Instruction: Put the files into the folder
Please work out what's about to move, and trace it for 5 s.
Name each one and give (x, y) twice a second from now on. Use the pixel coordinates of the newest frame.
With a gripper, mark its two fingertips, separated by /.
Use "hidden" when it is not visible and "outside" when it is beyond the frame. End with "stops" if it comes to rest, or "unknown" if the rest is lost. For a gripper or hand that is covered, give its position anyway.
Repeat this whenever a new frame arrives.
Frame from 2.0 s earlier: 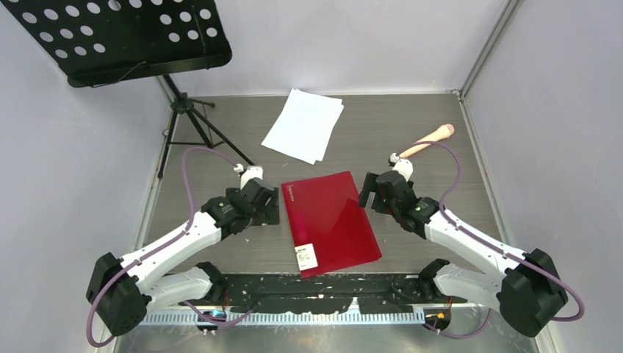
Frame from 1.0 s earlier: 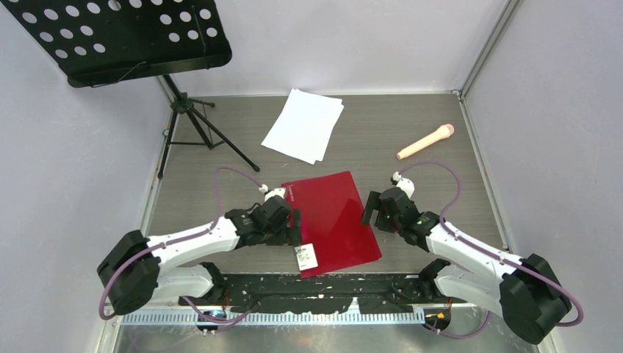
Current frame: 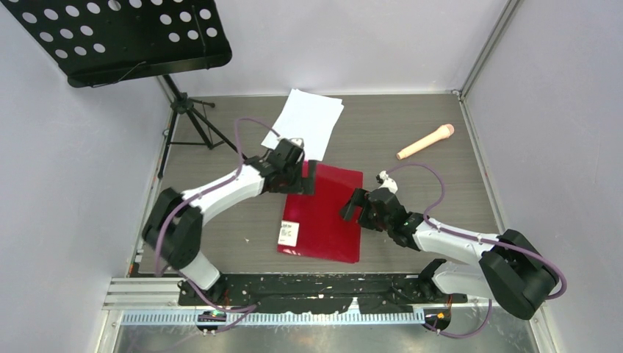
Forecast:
red folder: (322, 212) (319, 215) (317, 213) (319, 210) (319, 207) (319, 205) (319, 205) (319, 204) (332, 203) (370, 209) (360, 211)
robot's left gripper: (287, 190)/(313, 191) (269, 241)/(294, 235) (280, 254)/(298, 238) (282, 244)/(289, 235) (284, 235)/(285, 234) (283, 231)/(283, 231) (283, 230)/(284, 230) (284, 233)/(284, 233) (270, 245)/(284, 240) (265, 209)/(283, 203) (250, 185)/(270, 177)
robot's right gripper: (340, 212)/(361, 219) (337, 214)/(359, 220) (332, 223)/(353, 229) (332, 225)/(354, 231) (333, 226)/(354, 233) (335, 226)/(354, 234) (333, 222)/(349, 233) (335, 220)/(341, 225) (347, 203)/(347, 204) (365, 205)/(365, 205) (305, 215)/(327, 207)

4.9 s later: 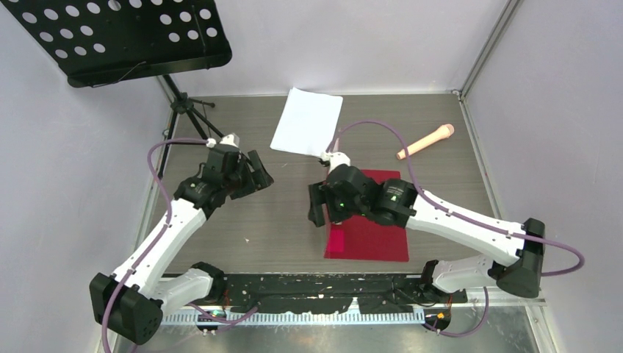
red folder: (363, 212) (337, 209) (335, 208) (332, 210) (328, 214) (323, 221) (319, 225) stops
robot's left gripper: (251, 187)/(271, 179) (221, 167)/(245, 158) (253, 159)/(273, 155) (282, 188)/(299, 185) (280, 204)/(295, 201) (302, 209)/(313, 205) (322, 201)/(323, 200) (318, 198)/(319, 198) stops
robot's right gripper: (310, 216)/(332, 208) (262, 214)/(288, 203) (277, 230)/(301, 219) (330, 205)/(352, 202) (334, 215)/(337, 214) (327, 225)/(330, 223) (326, 226)/(329, 225) (329, 221)/(338, 218) (333, 230)/(334, 230) stops

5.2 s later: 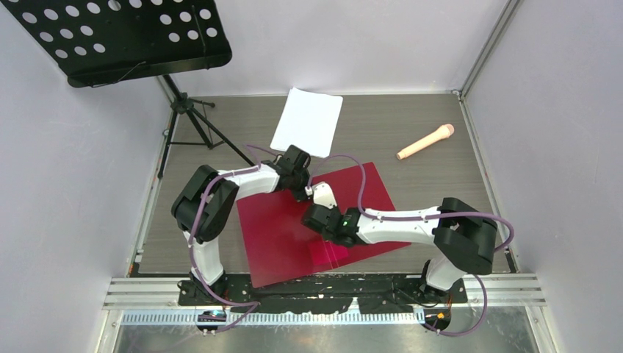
robot's right gripper: (328, 226)/(329, 225) (328, 226)/(330, 226) (331, 228)/(333, 227) (335, 225)/(336, 225) (350, 224)/(351, 223) (342, 227)/(346, 227) (340, 229)/(343, 229) (344, 231)/(347, 230) (345, 231)/(348, 231) (348, 228)/(351, 228) (348, 227)/(351, 227)

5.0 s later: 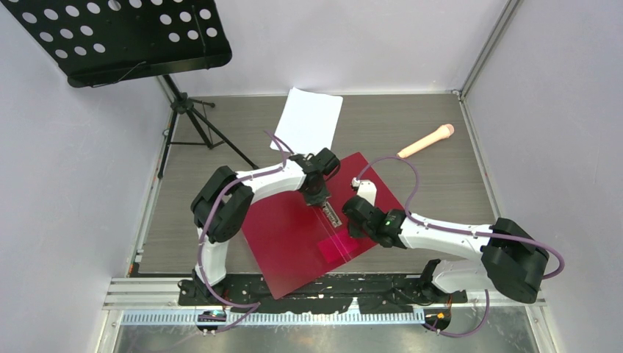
robot's left gripper: (319, 204)/(320, 204) (314, 210)/(314, 210) (314, 212)/(314, 212) stops
robot's right gripper: (348, 227)/(351, 227) (334, 222)/(335, 221) (329, 229)/(330, 229) (325, 230)/(326, 229) (328, 230)/(333, 228) (325, 234)/(329, 232) (325, 234)/(330, 232) (326, 231)/(331, 230) stops

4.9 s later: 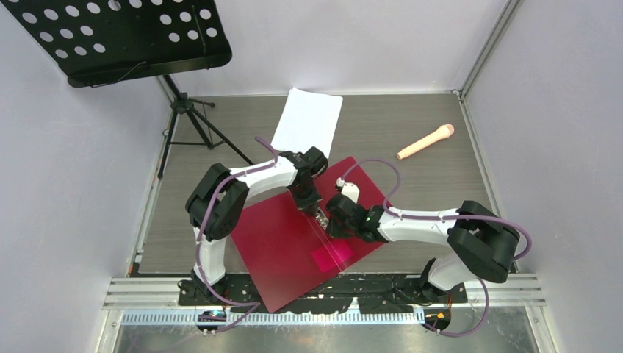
robot's right gripper: (329, 230)/(332, 230) (330, 231)/(333, 231) (332, 231)/(335, 231) (331, 230)/(333, 230) (333, 224)/(336, 224) (356, 221)/(361, 221) (328, 225)/(337, 224) (326, 230)/(332, 230) stops

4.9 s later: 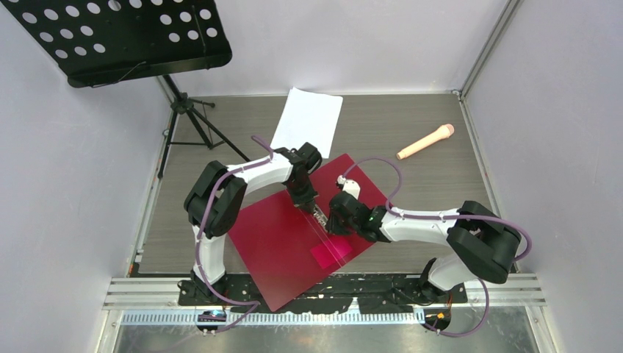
robot's right gripper: (327, 227)/(331, 227) (326, 228)/(330, 227) (326, 228)/(330, 228) (326, 231)/(331, 230) (328, 229)/(332, 228) (325, 230)/(328, 229) (326, 229)/(328, 229) (327, 229)/(329, 229) (328, 228)/(331, 228) (330, 226)/(333, 226) (335, 221)/(343, 218)

